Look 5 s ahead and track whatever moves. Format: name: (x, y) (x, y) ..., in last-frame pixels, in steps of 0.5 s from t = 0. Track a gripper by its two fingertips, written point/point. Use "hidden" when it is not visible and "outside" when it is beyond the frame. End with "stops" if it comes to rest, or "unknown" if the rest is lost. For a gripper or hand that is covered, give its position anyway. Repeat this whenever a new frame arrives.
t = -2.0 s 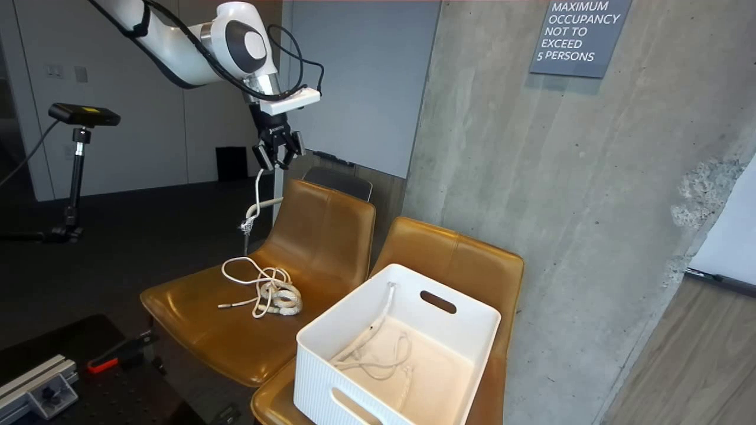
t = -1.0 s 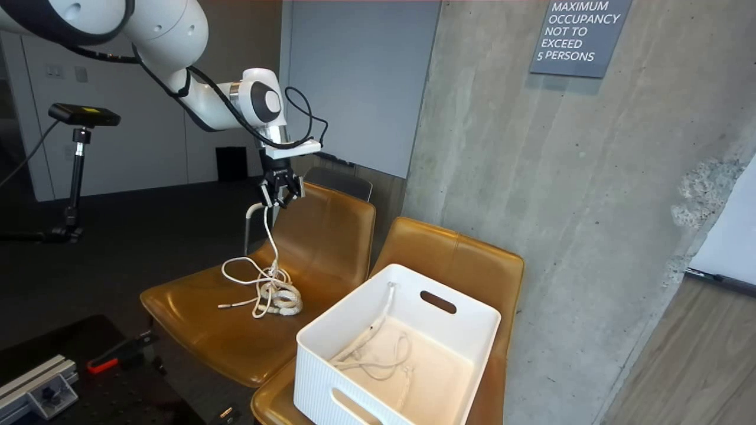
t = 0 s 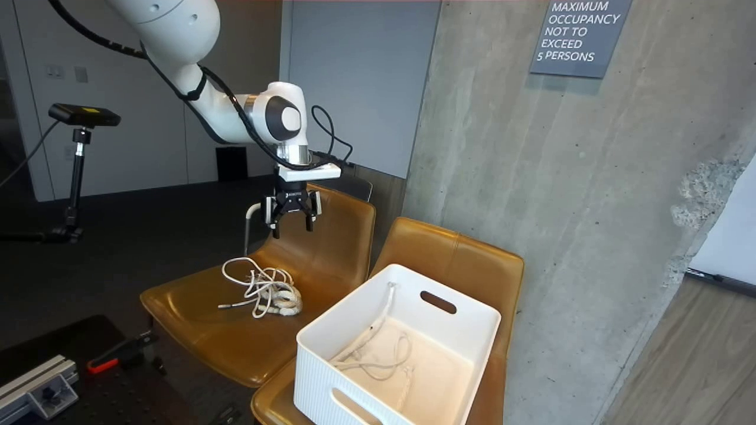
gripper: (309, 230)/(280, 237) (331, 230)/(303, 240) (343, 225)/(321, 238) (343, 226)/(321, 240) (360, 258)/(337, 271) (384, 292)/(359, 309) (391, 334)/(358, 352) (399, 371)/(361, 384) (415, 384)/(378, 397) (416, 395)/(384, 406) (409, 399)/(398, 402)

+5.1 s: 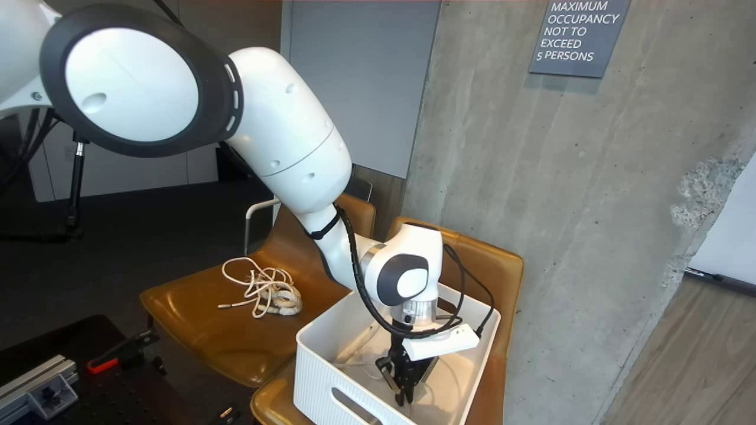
thick white rope: (370, 342) (370, 342) (375, 346) (367, 332) (334, 283) (334, 270) (332, 257) (275, 269) (275, 270) (279, 273) (286, 279)
gripper: (408, 399)/(400, 402) (407, 399)/(403, 400) (406, 359)/(402, 361) (385, 286)/(381, 288) (331, 197)/(327, 199) (283, 176)/(281, 178) (265, 182)/(263, 184) (255, 188)/(252, 190) (263, 198)/(261, 200) (296, 218)/(293, 220) (283, 248)/(280, 249)

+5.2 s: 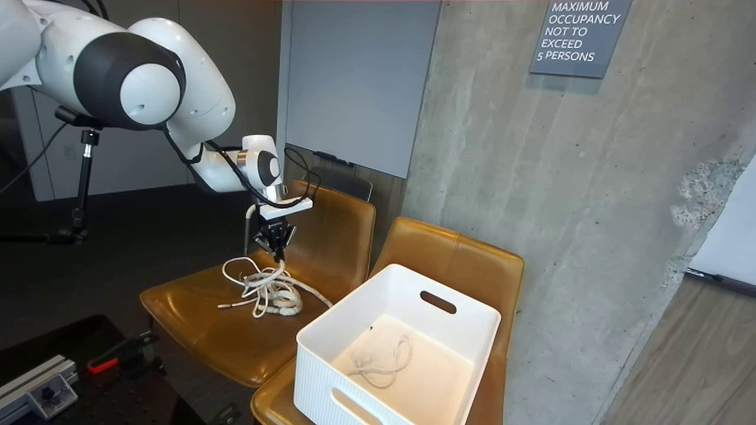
gripper: (283, 258)/(280, 259) (275, 255)/(260, 262) (295, 233)/(267, 248) (330, 239)/(306, 254) (365, 246)/(347, 265) (382, 275)/(369, 299) (383, 295)/(373, 320) (382, 301)/(373, 327) (376, 322)/(366, 349) (374, 342)/(364, 371) (380, 357)/(371, 388)

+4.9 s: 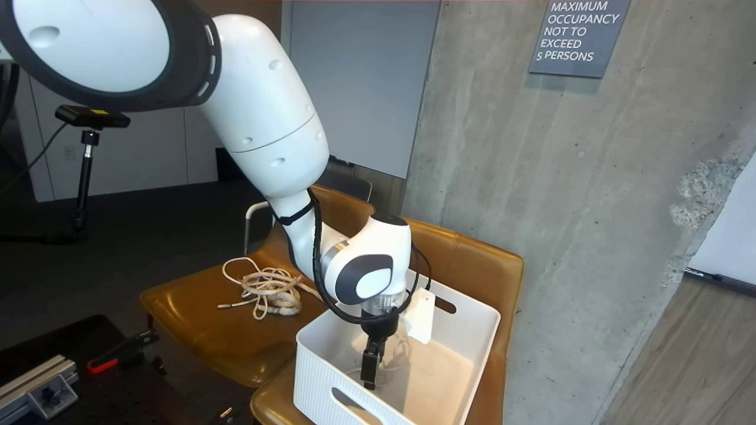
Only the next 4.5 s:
thin white string: (383, 365) (383, 365) (383, 363) (386, 356) (398, 341) (405, 304) (374, 254) (322, 218) (278, 250) (272, 277)
gripper: (379, 355)/(370, 385) (381, 363)/(375, 387) (383, 371)/(381, 377) (387, 367)/(386, 371) (406, 341)/(405, 344) (419, 301)/(418, 305) (391, 235)/(391, 238) (326, 201)/(325, 203) (281, 211)/(279, 214) (272, 211)/(262, 221)

